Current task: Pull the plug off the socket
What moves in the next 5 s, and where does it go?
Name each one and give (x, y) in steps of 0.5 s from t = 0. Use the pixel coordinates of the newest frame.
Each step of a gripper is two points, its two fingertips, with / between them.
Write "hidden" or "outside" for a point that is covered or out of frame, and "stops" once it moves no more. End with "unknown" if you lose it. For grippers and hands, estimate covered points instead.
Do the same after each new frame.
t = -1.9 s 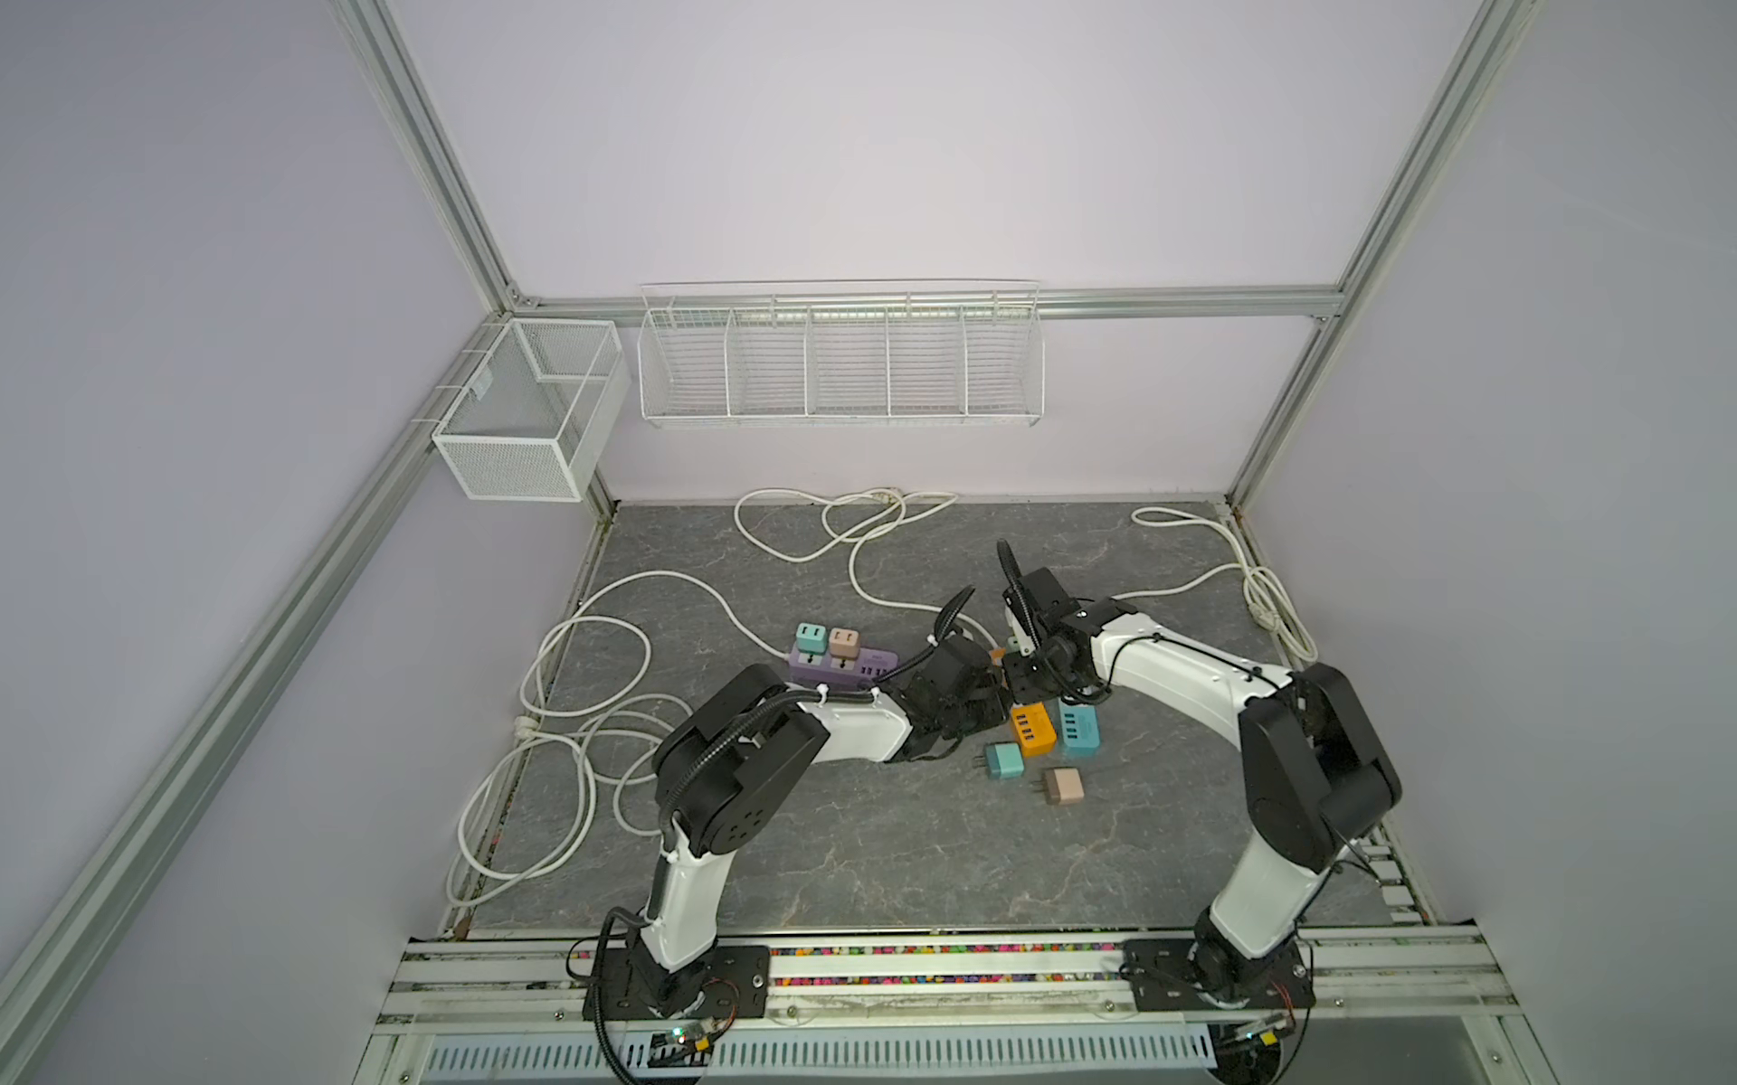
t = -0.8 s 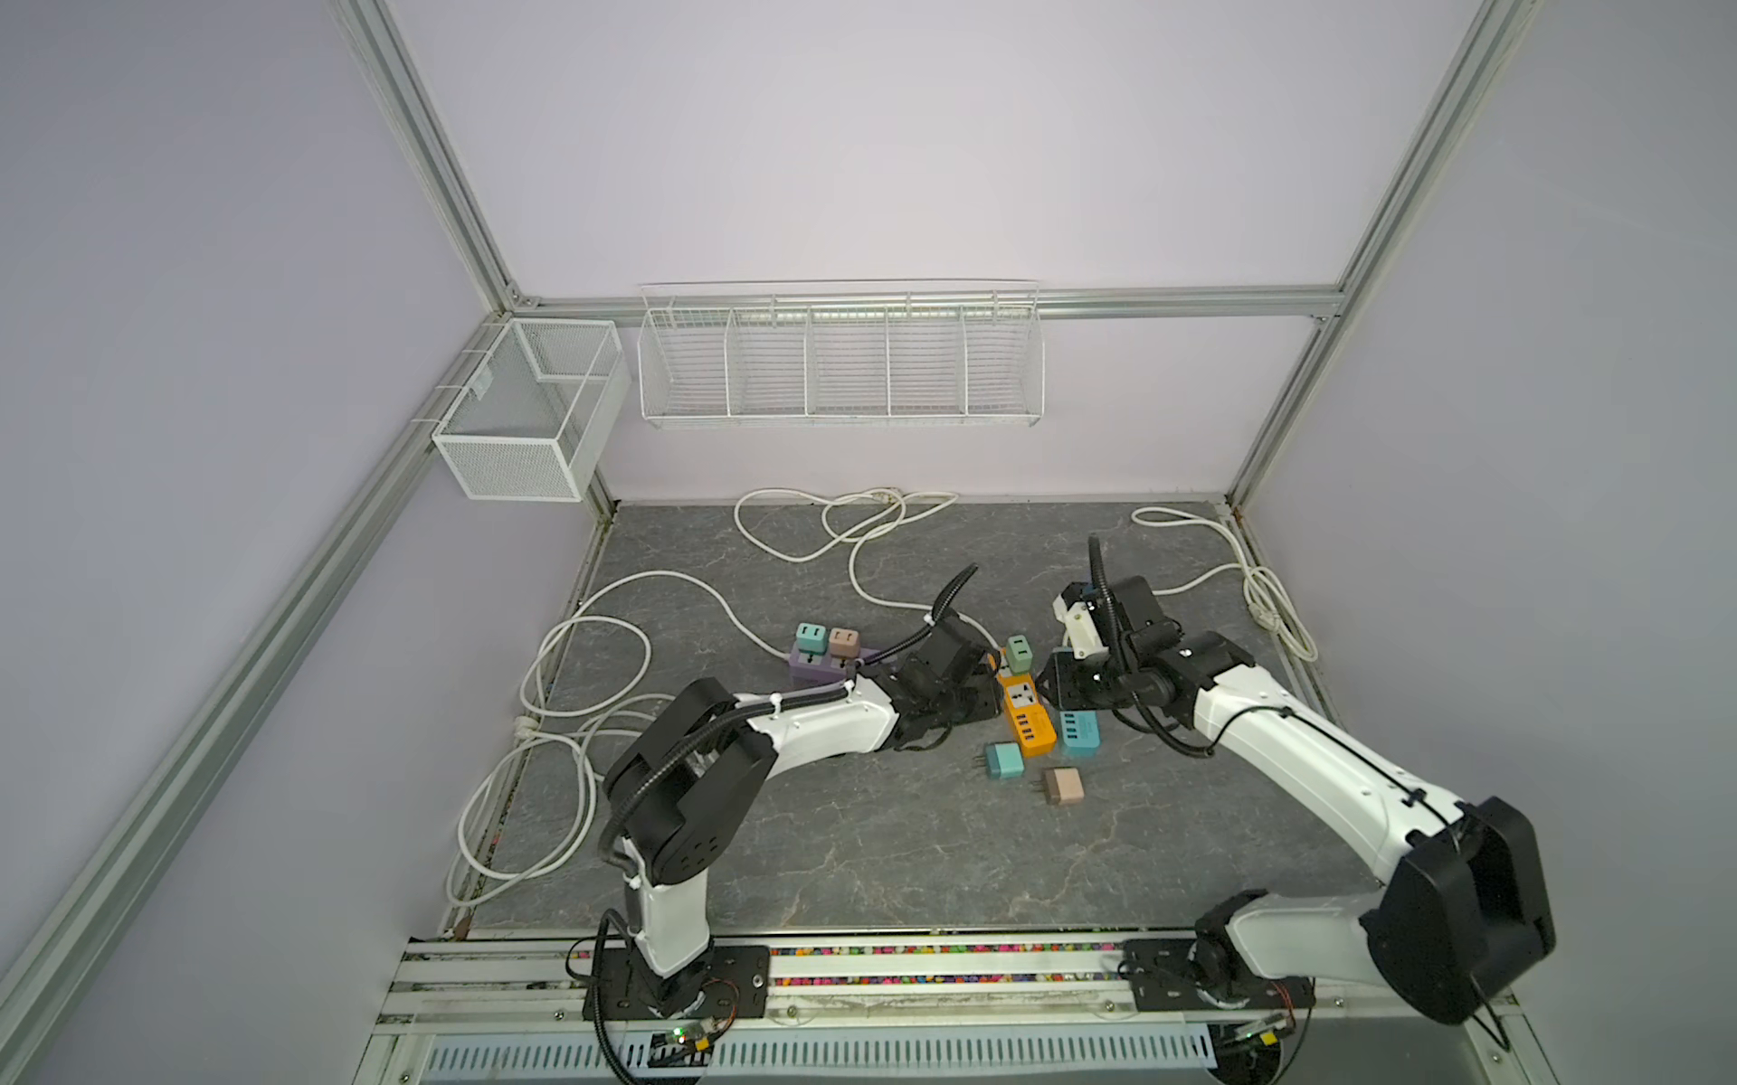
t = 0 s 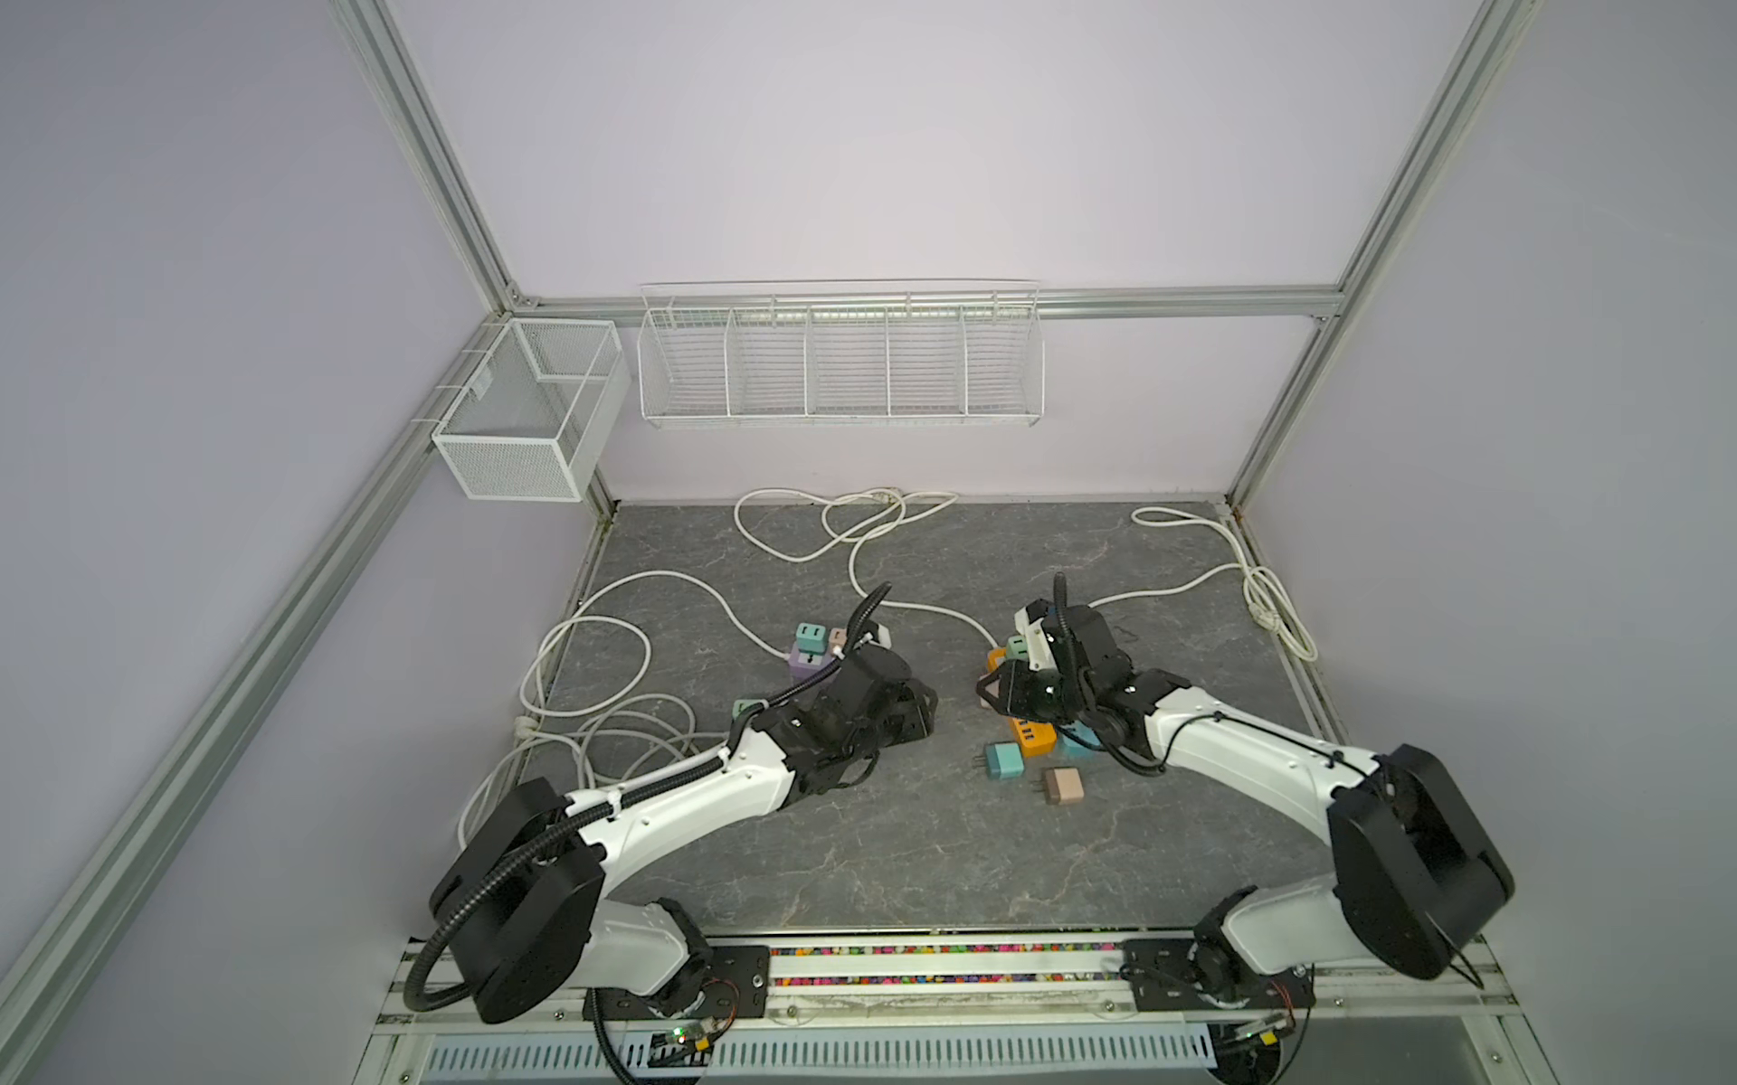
left gripper: (931, 727)/(934, 697) (907, 735)/(909, 705) (909, 741)/(915, 711) (916, 739)/(921, 709) (927, 725)/(932, 695) (955, 709)/(958, 679) (968, 698)/(968, 669) (980, 687)/(979, 659) (991, 678)/(988, 651) stops
right gripper: (988, 708)/(977, 684) (964, 719)/(953, 697) (961, 730)/(947, 708) (961, 729)/(951, 706) (968, 722)/(960, 692) (995, 707)/(986, 675) (1002, 691)/(993, 662) (1009, 675)/(999, 648) stops

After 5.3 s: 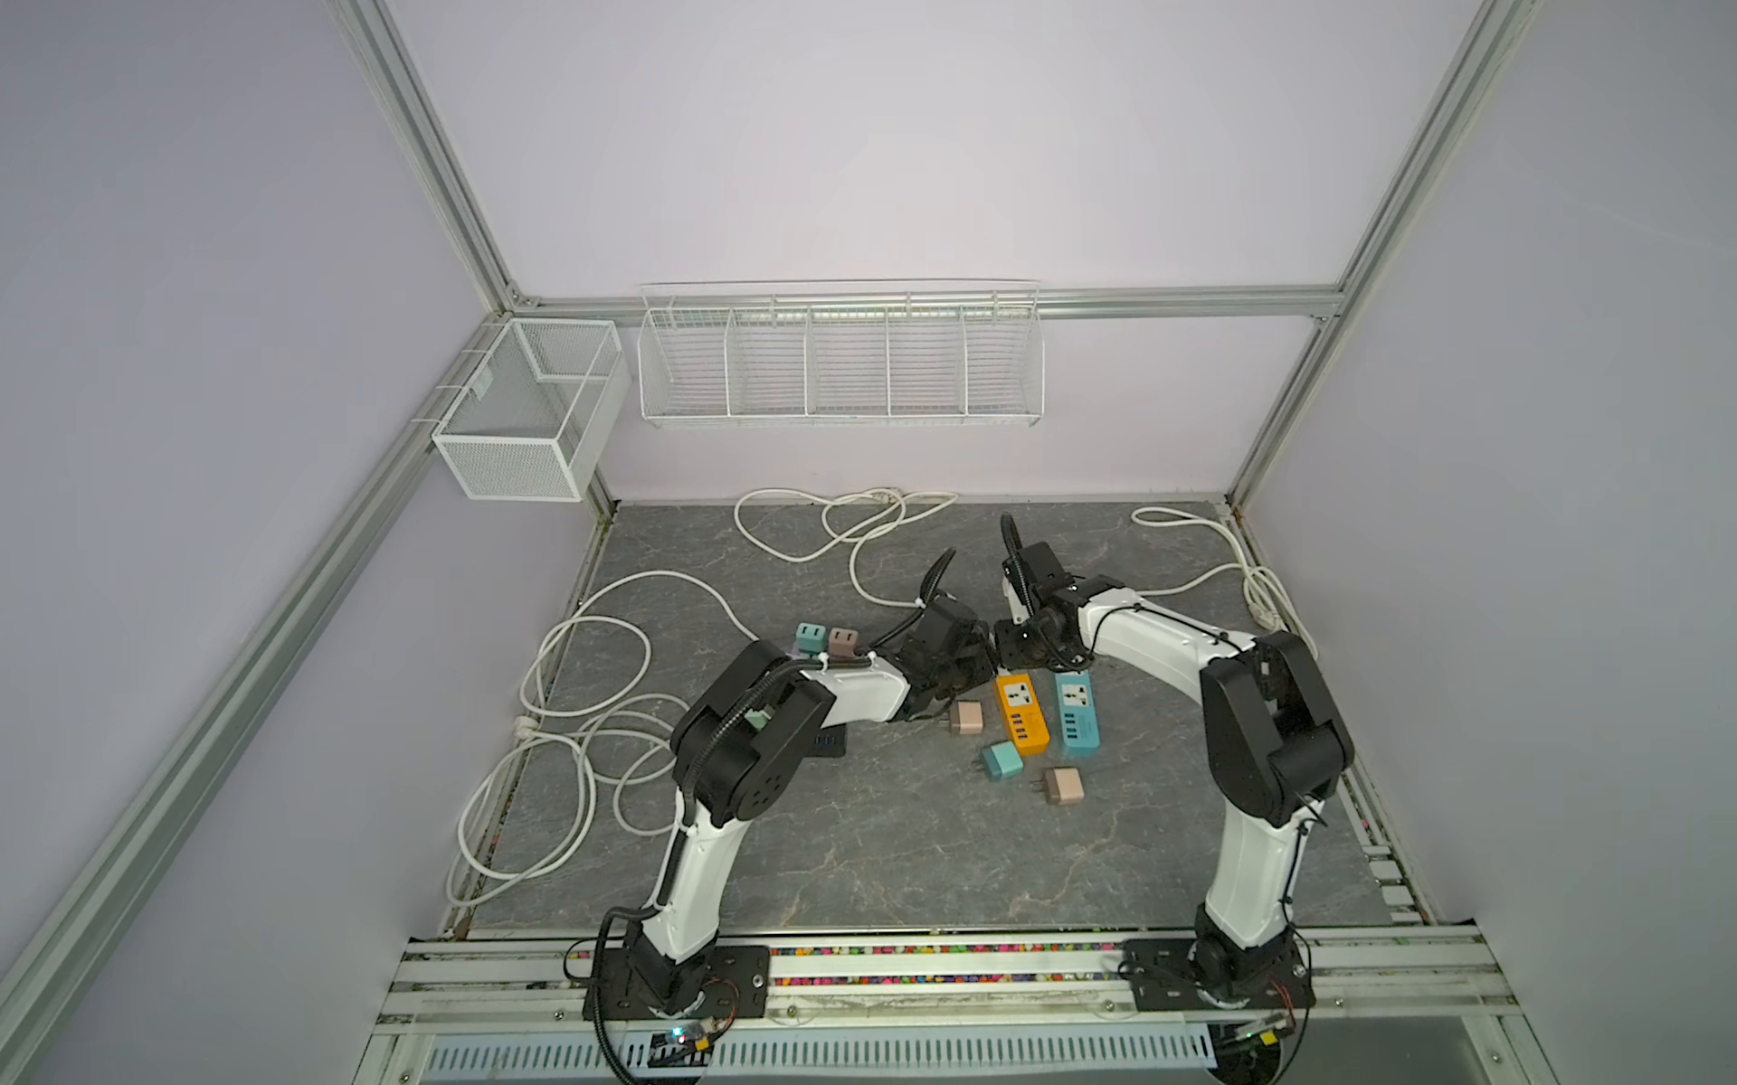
right gripper: (1010, 670)/(999, 643) (1007, 670)/(996, 643) (1009, 670)/(998, 643) (1010, 671)/(999, 644) (1012, 674)/(1001, 647) (1015, 675)/(1004, 648) (1015, 675)/(1004, 648) (1017, 675)/(1006, 648) (1019, 672)/(1007, 645) (1042, 665)/(1028, 640) (1044, 683)/(1032, 659)

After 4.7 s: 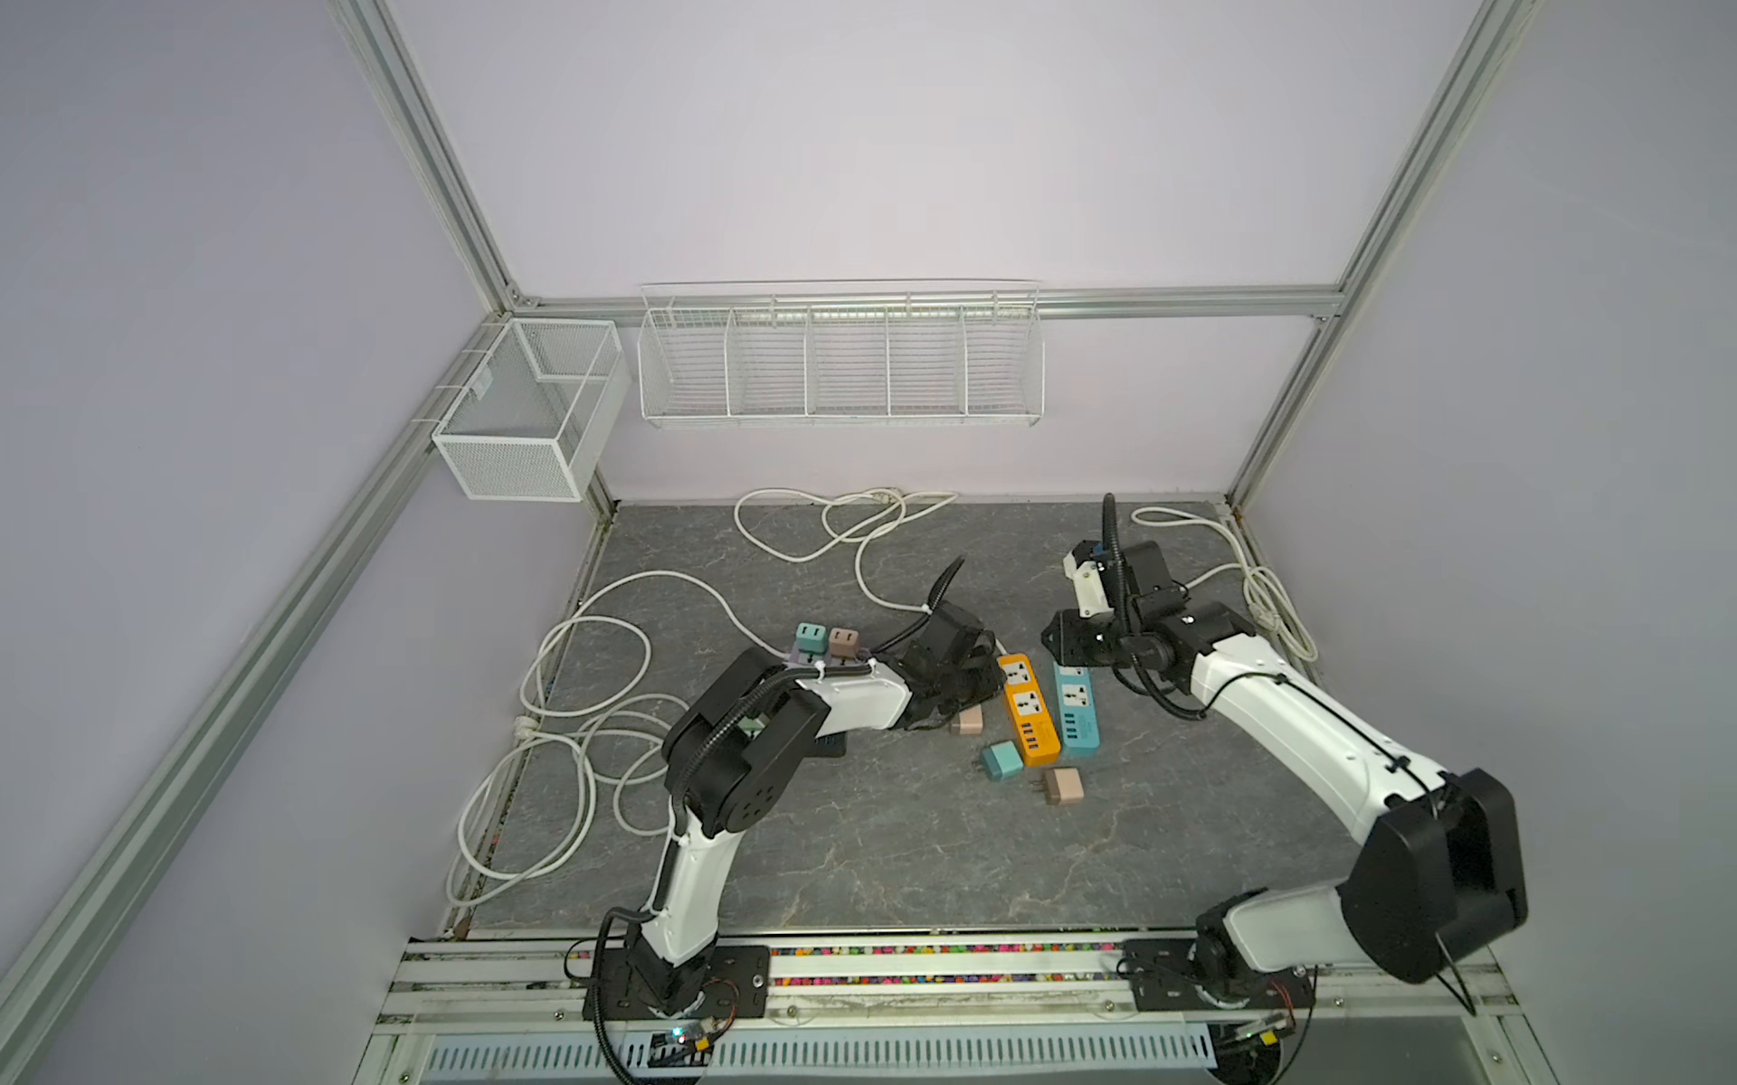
left gripper: (1002, 686)/(996, 659) (977, 692)/(977, 667) (931, 716)/(934, 689) (900, 734)/(903, 704) (894, 733)/(896, 703) (894, 735)/(897, 705) (889, 733)/(891, 703) (870, 732)/(873, 700) (843, 748)/(846, 715) stops
right gripper: (1056, 662)/(1042, 637) (1037, 697)/(1026, 673) (999, 689)/(988, 667) (973, 676)/(962, 655) (966, 679)/(955, 657) (967, 679)/(957, 657) (971, 672)/(962, 645) (932, 667)/(919, 640) (900, 690)/(882, 665) (878, 704)/(857, 675) (870, 703)/(849, 675)

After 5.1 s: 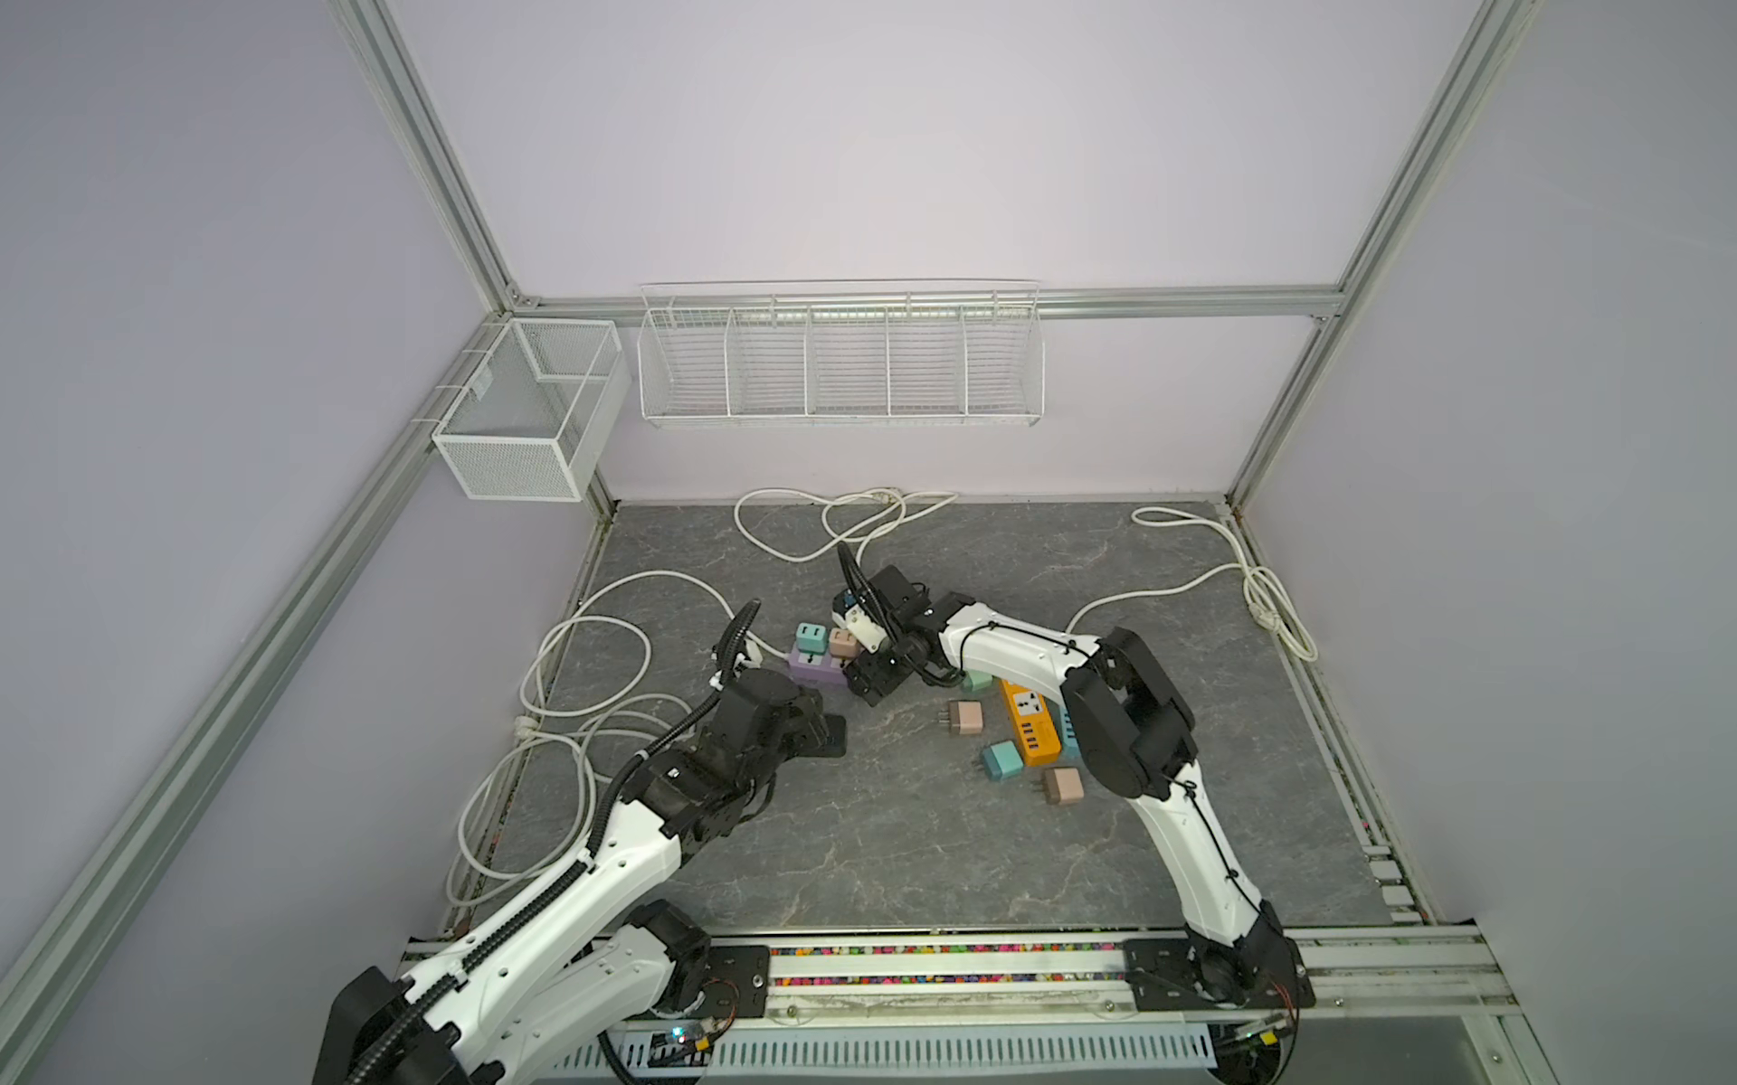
purple power strip: (841, 670) (847, 677) (866, 688) (888, 713) (904, 731) stops
teal plug adapter: (809, 640) (822, 641) (851, 643) hidden hidden (894, 679) stops
pink plug adapter: (844, 646) (841, 648) hidden hidden hidden (915, 708) hidden hidden hidden hidden hidden
left gripper: (841, 751)/(841, 719) (841, 751)/(841, 719) (841, 751)/(841, 719) (846, 745)/(846, 711) (852, 739)/(851, 704) (865, 731)/(861, 700) (882, 727)/(873, 697) (895, 727)/(880, 698) stops
right gripper: (868, 703)/(847, 675) (879, 711)/(857, 684) (896, 730)/(874, 703) (913, 763)/(891, 733) (924, 788)/(903, 756) (924, 778)/(901, 745) (925, 757)/(901, 725) (924, 740)/(900, 708) stops

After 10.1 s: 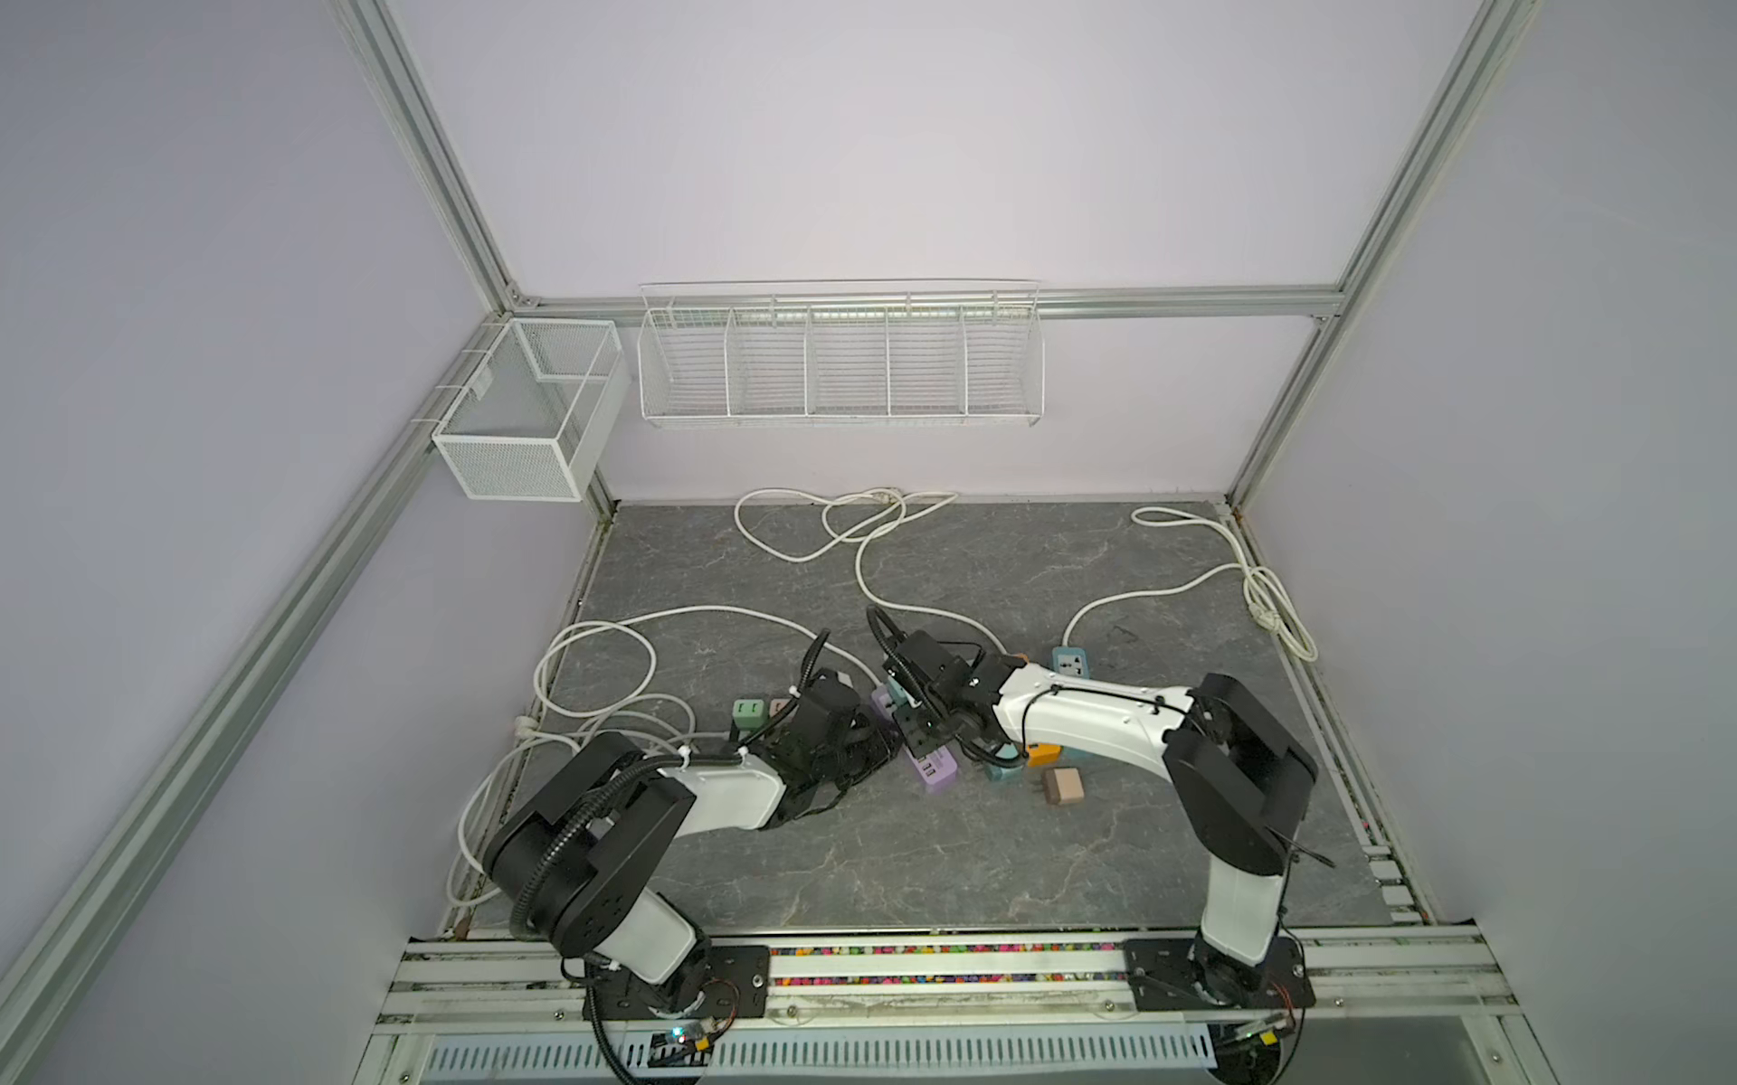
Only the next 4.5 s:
right gripper: (923, 754)/(898, 722) (925, 754)/(901, 722) (927, 753)/(903, 720) (928, 751)/(904, 719) (927, 752)/(903, 720) (927, 753)/(903, 720) (930, 748)/(909, 715) (935, 740)/(916, 705) (966, 688)/(944, 656) (960, 666)/(941, 642)

